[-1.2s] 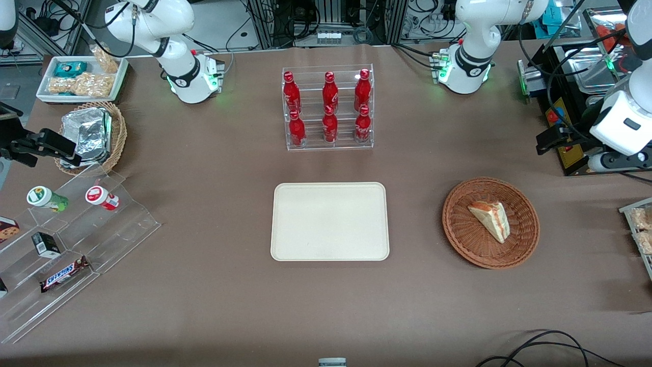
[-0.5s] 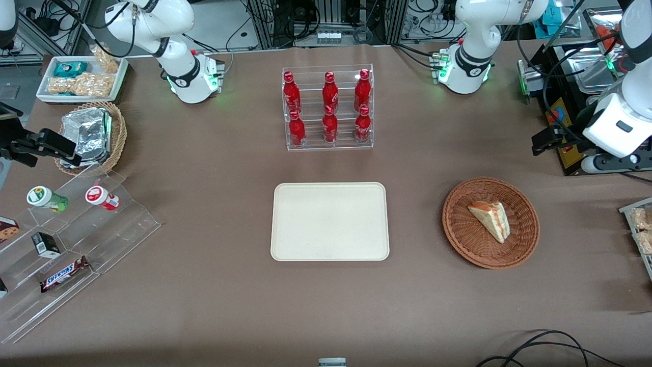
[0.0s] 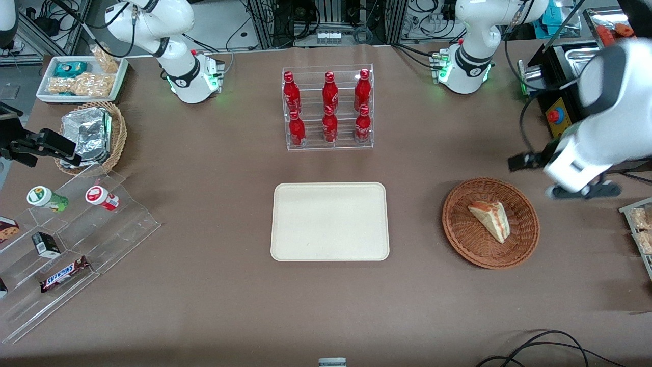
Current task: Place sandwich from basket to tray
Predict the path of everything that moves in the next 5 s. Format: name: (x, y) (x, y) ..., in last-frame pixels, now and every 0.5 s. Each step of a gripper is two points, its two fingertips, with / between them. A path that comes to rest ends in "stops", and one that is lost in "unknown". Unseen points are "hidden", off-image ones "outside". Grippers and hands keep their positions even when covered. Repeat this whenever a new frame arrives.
triangular sandwich: (491, 219) (491, 219) (491, 219) (493, 218) (478, 208) (402, 214) (340, 221) (333, 221) stops
gripper: (512, 168)/(549, 166) (488, 206)/(517, 197) (484, 221)/(503, 202) (488, 217)/(496, 207) (493, 199)/(497, 196) (391, 209)/(395, 208) (338, 205)/(342, 205) (333, 208)/(338, 208) (329, 204)/(350, 203) (371, 183)/(405, 176) (427, 198)/(459, 186)

